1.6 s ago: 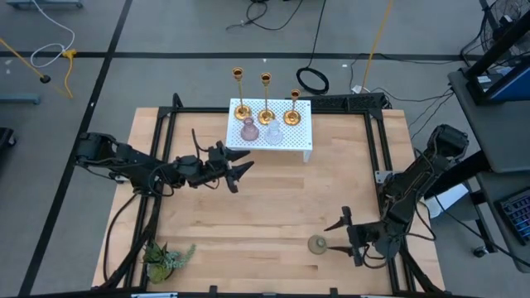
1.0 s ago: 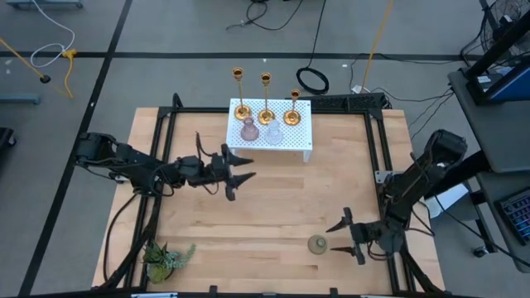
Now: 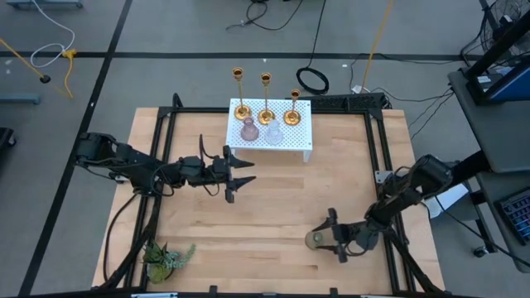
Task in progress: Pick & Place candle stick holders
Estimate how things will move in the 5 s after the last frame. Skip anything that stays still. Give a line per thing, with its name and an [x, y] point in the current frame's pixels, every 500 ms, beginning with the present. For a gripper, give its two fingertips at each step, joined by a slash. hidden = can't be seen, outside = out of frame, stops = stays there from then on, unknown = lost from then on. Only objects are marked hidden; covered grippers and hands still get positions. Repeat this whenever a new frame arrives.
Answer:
green glass vase: [315, 240] [309, 228] [303, 215] [301, 196] [304, 166] [303, 144] [301, 136] stops
robot's left gripper: [255, 165]/[256, 177] [255, 165]/[256, 177] [255, 165]/[256, 177] [255, 165]/[256, 177] [255, 165]/[256, 177] [255, 165]/[256, 177] [255, 165]/[256, 177] [255, 165]/[256, 177] [255, 165]/[256, 177] [247, 157]/[248, 170] [225, 143]/[229, 155]
robot's right gripper: [315, 247]/[313, 233] [307, 236]/[306, 224] [300, 224]/[301, 212] [293, 200]/[295, 193] [295, 171]/[298, 165] [302, 133]/[307, 127] [294, 128]/[298, 122] [295, 126]/[301, 118] [294, 126]/[301, 117] [296, 126]/[304, 116] [303, 134]/[309, 122]

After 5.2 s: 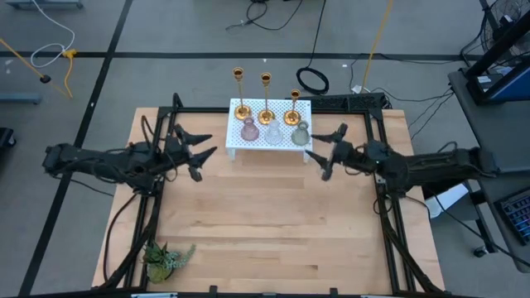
robot's left gripper: [214, 136]/[218, 147] [207, 145]/[208, 148] [204, 144]/[204, 144] [204, 144]/[204, 144] [204, 144]/[204, 144] [203, 142]/[203, 143] [198, 151]/[198, 152] [202, 162]/[202, 163] [205, 165]/[206, 166] stops
robot's right gripper: [306, 146]/[312, 133] [319, 162]/[320, 159] [322, 139]/[322, 139] [310, 132]/[310, 132] [304, 129]/[304, 129] [307, 126]/[307, 126] [326, 143]/[326, 143] [336, 152]/[336, 152] [336, 155]/[336, 155] [334, 157]/[334, 157] [337, 149]/[337, 149]

